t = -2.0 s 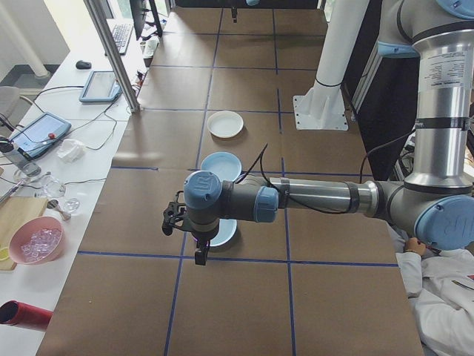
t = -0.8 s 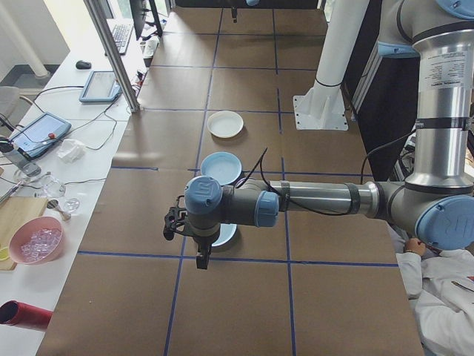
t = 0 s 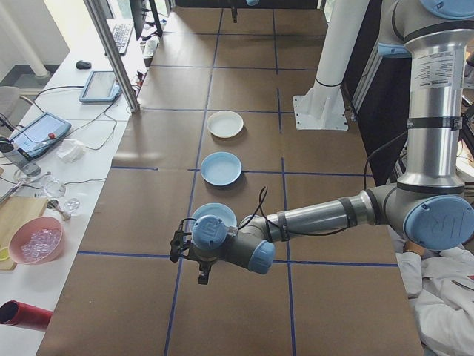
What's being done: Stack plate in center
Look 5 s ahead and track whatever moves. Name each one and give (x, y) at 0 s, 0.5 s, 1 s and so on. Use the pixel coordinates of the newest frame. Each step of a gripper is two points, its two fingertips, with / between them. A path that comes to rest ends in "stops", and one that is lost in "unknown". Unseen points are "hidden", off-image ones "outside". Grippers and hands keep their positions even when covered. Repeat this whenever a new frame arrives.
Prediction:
light blue plate: (214, 225) (214, 225) (214, 225) (214, 225) (215, 222) (218, 214) (221, 206) (222, 195) (221, 182) (221, 168) (222, 166)
left gripper: (203, 284)/(204, 279) (201, 273)/(203, 268) (200, 262)/(201, 257) (200, 256)/(202, 251) (202, 254)/(204, 249) (205, 248)/(206, 243) (208, 242)/(208, 237) (209, 231)/(209, 226) (208, 215)/(209, 211) (207, 199)/(208, 195) (210, 194)/(211, 190)

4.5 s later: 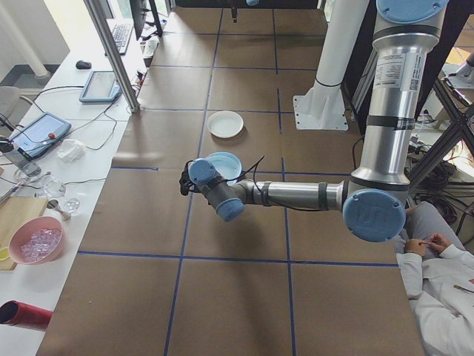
left gripper: (207, 198)/(208, 194) (210, 194)/(211, 190) (214, 189)/(214, 186) (217, 185)/(217, 182) (218, 186)/(218, 183) (218, 187)/(218, 184) (218, 188)/(218, 185) (217, 187)/(218, 184) (214, 180)/(215, 176) (211, 173)/(212, 169) (214, 162)/(215, 158)

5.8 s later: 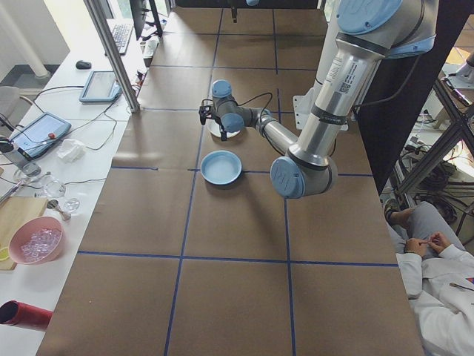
cream white plate: (225, 124) (225, 124) (225, 124) (226, 123) (226, 123) (221, 132) (216, 140) (213, 149) (213, 157) stops
left gripper: (224, 141)/(225, 138) (228, 141)/(229, 138) (232, 142)/(233, 139) (231, 139)/(232, 136) (229, 136)/(231, 134) (223, 146)/(225, 144) (218, 157)/(220, 155) (215, 167)/(217, 165) (214, 176)/(216, 174) stops

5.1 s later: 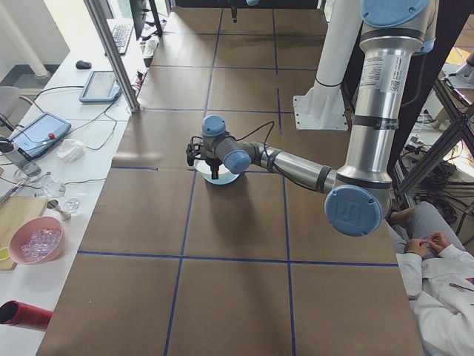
cream white plate: (214, 160) (215, 160) (217, 161) (218, 162) (220, 164) (221, 168) stops
left gripper: (214, 179)/(216, 178) (215, 179)/(217, 178) (216, 179)/(218, 178) (216, 179)/(218, 178) (216, 180)/(218, 178) (214, 185)/(216, 182) (207, 208)/(209, 204) (201, 232)/(202, 228) (196, 263)/(197, 258) (193, 280)/(194, 275) (193, 285)/(194, 280)

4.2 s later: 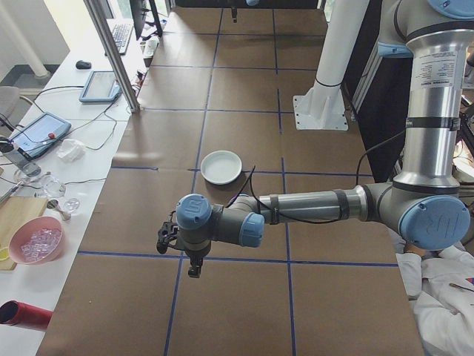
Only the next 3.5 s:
left gripper: (193, 277)/(195, 272) (193, 283)/(194, 277) (193, 288)/(194, 282) (193, 292)/(194, 286) (194, 293)/(195, 287) stops

